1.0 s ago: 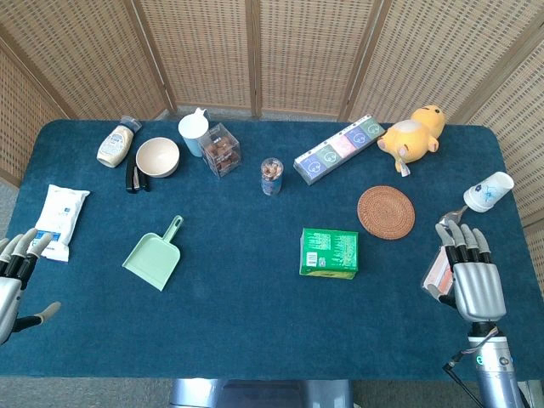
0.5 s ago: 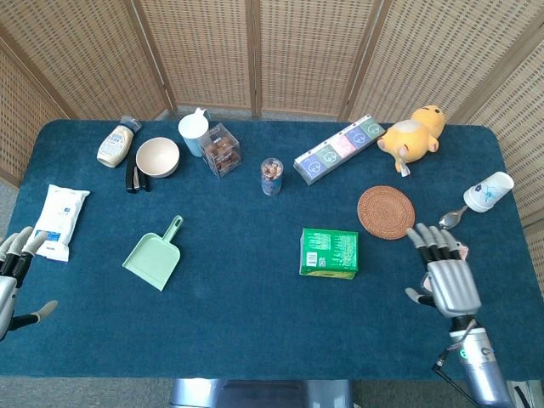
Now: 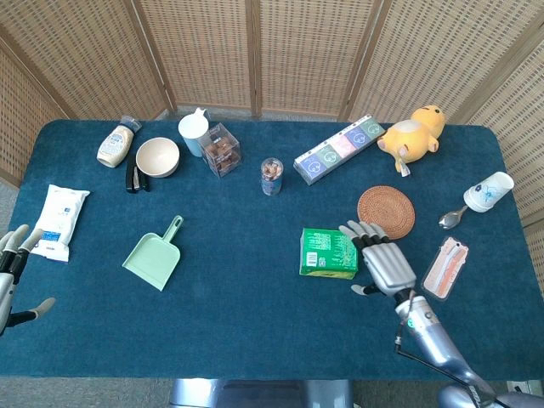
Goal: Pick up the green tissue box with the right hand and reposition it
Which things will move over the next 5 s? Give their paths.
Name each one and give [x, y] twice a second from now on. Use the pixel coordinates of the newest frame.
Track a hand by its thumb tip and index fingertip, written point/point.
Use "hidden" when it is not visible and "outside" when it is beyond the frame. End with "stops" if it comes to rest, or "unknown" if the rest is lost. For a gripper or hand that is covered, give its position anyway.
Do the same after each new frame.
green tissue box: [329, 253] [329, 253] [323, 268] [320, 303] [325, 279] [325, 267] [325, 265] [325, 267] [325, 274] [322, 288] [322, 277]
right robot hand: [353, 287]/[341, 228] [342, 280]/[329, 235] [337, 287]/[329, 256] [332, 312]/[325, 284] [342, 282]/[328, 226] [345, 262]/[337, 202] [343, 278]/[330, 216] [339, 288]/[326, 231] [332, 290]/[325, 255] [330, 298]/[322, 269] [337, 276]/[328, 230]

